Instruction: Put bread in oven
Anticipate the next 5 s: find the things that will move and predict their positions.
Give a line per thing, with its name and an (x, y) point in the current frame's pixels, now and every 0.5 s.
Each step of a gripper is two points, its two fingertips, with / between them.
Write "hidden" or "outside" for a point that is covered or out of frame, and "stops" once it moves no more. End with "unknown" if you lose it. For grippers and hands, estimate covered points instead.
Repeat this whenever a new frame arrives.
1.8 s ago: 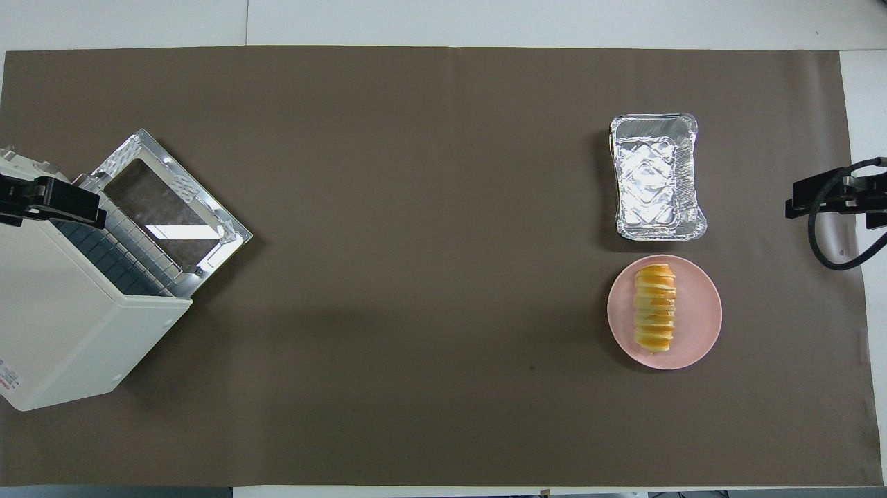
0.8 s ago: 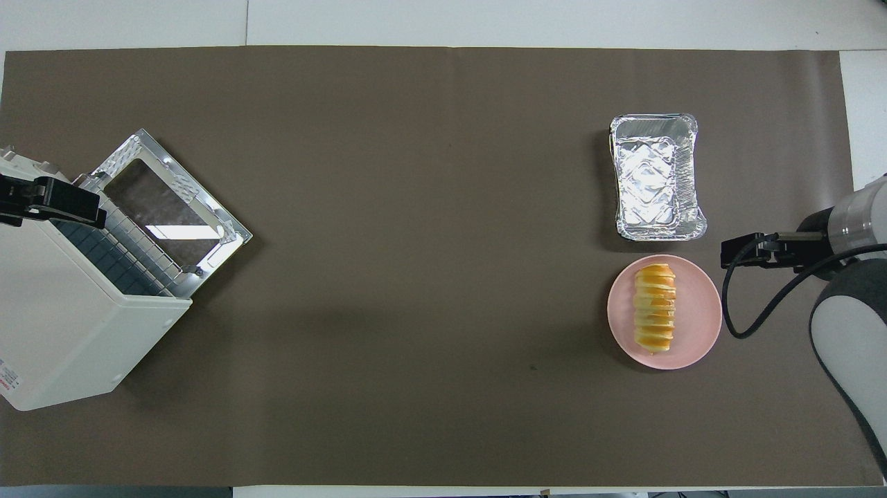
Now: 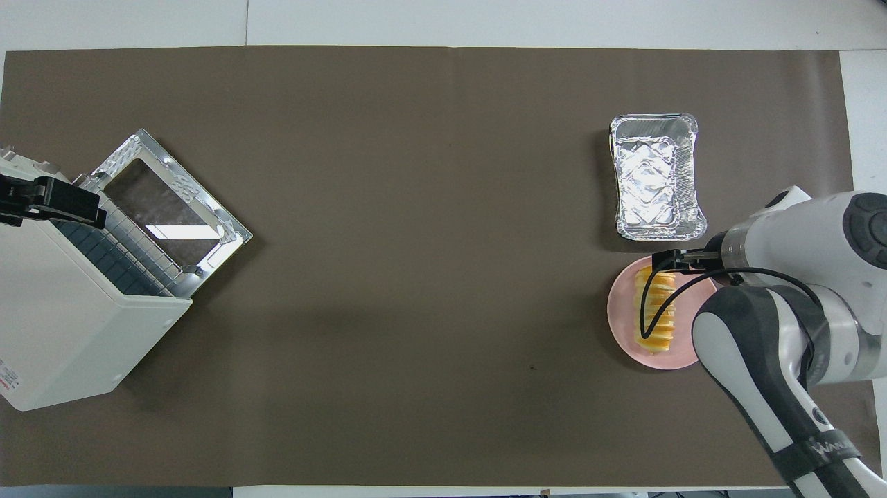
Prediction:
yellow ridged bread loaf: (654, 307) (654, 307) (654, 307) (654, 307) (664, 307) (681, 250) (698, 158) (660, 147) (650, 163) (648, 173) (646, 180)
robot's right gripper: (717, 267)/(662, 265) (689, 283)/(637, 285) (681, 301)/(631, 301) (667, 308)/(638, 308) (660, 312)/(651, 312) (696, 262)/(690, 262) (700, 159)/(694, 159) (663, 149)/(657, 149) (653, 171)/(648, 171) (654, 181)/(643, 181) (694, 161)/(646, 162)

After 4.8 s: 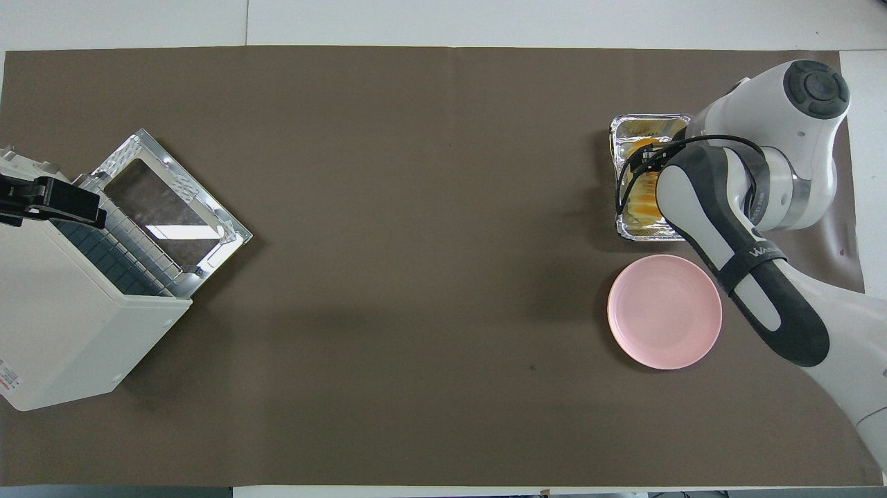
yellow ridged bread loaf: (646, 180) (646, 180) (646, 180) (651, 181) (645, 160) (583, 134) (486, 142) (424, 165) (410, 175) stops
aluminium foil tray: (657, 177) (657, 177) (657, 177) (662, 178) (655, 157) (592, 131) (491, 140) (426, 163) (411, 172) stops
robot's right gripper: (672, 169)/(637, 170) (731, 161)/(681, 162) (724, 177)/(678, 177) (705, 185)/(686, 184) (691, 171)/(690, 171) (640, 125)/(639, 125) (520, 157)/(519, 157) (453, 177)/(453, 177) (453, 185)/(434, 182) (503, 167)/(455, 159) (643, 154)/(584, 151)

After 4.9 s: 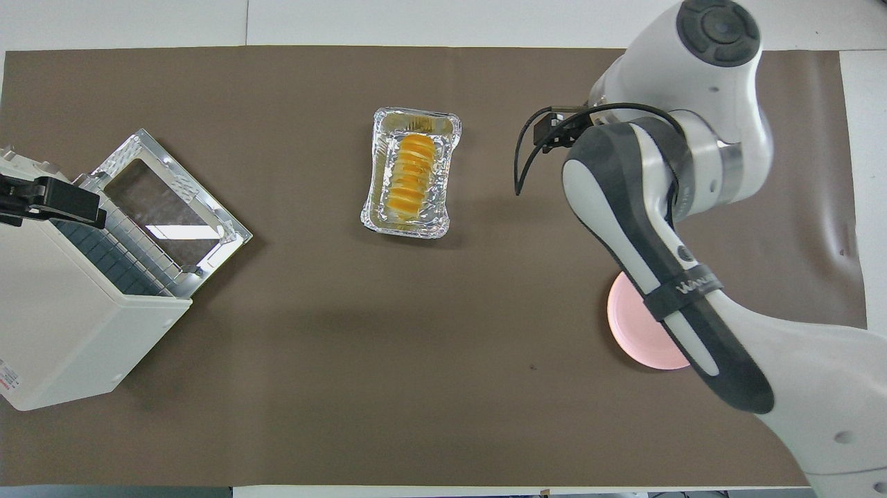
yellow ridged bread loaf: (410, 177) (410, 177) (410, 177) (410, 177) hidden (410, 177) (410, 177) (410, 177) (411, 177) (404, 174) (365, 156)
aluminium foil tray: (412, 173) (412, 173) (412, 173) (412, 173) (412, 173) (412, 173) (412, 173) (412, 173) (412, 173) (403, 170) (363, 152)
robot's left gripper: (94, 218)/(15, 217) (95, 223)/(16, 221) (157, 198)/(81, 191) (370, 164)/(304, 164) (471, 185)/(414, 186) (473, 188)/(422, 189) (475, 196)/(429, 196) (475, 198)/(433, 200) (468, 204)/(436, 206) (450, 203)/(448, 203) (409, 178)/(407, 178)
robot's right gripper: (604, 151)/(548, 147) (754, 179)/(686, 174) (814, 219)/(742, 209) (834, 213)/(760, 204) stops

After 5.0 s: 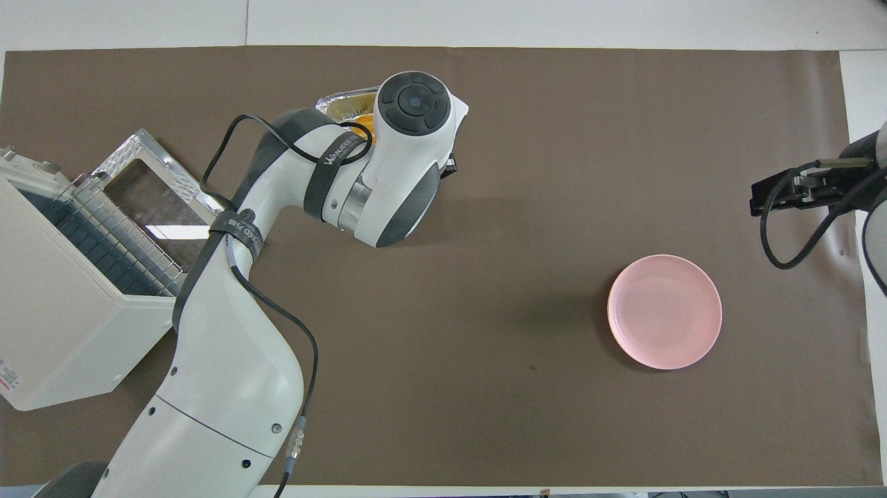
yellow ridged bread loaf: (371, 156) (268, 152) (200, 163) (145, 186) (121, 210) (110, 224) (103, 233) (99, 242) stops
aluminium foil tray: (370, 152) (266, 144) (197, 157) (142, 181) (120, 204) (110, 217) (101, 226) (96, 234) stops
robot's left gripper: (413, 181)/(412, 182) (316, 142)/(315, 143) (248, 149)/(247, 150) (185, 169)/(183, 171) (174, 192)/(173, 194) (163, 201)/(162, 202) (151, 216)/(150, 217) (147, 228)/(146, 230) (140, 237)/(138, 239) (147, 233)/(134, 243) (162, 211)/(117, 249)

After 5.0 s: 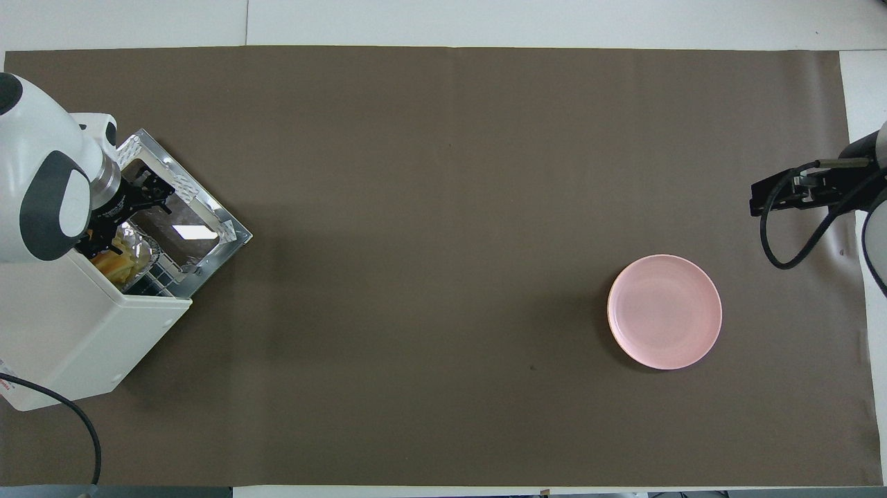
robot's left gripper: (162, 210)/(116, 248) (150, 185)/(98, 221) (133, 171)/(65, 191) (73, 212)/outside (52, 244)/outside (64, 238)/outside (84, 229)/(8, 224) (90, 215)/(14, 209) (82, 204)/(4, 198) (83, 198)/(5, 192) (98, 199)/(22, 195)

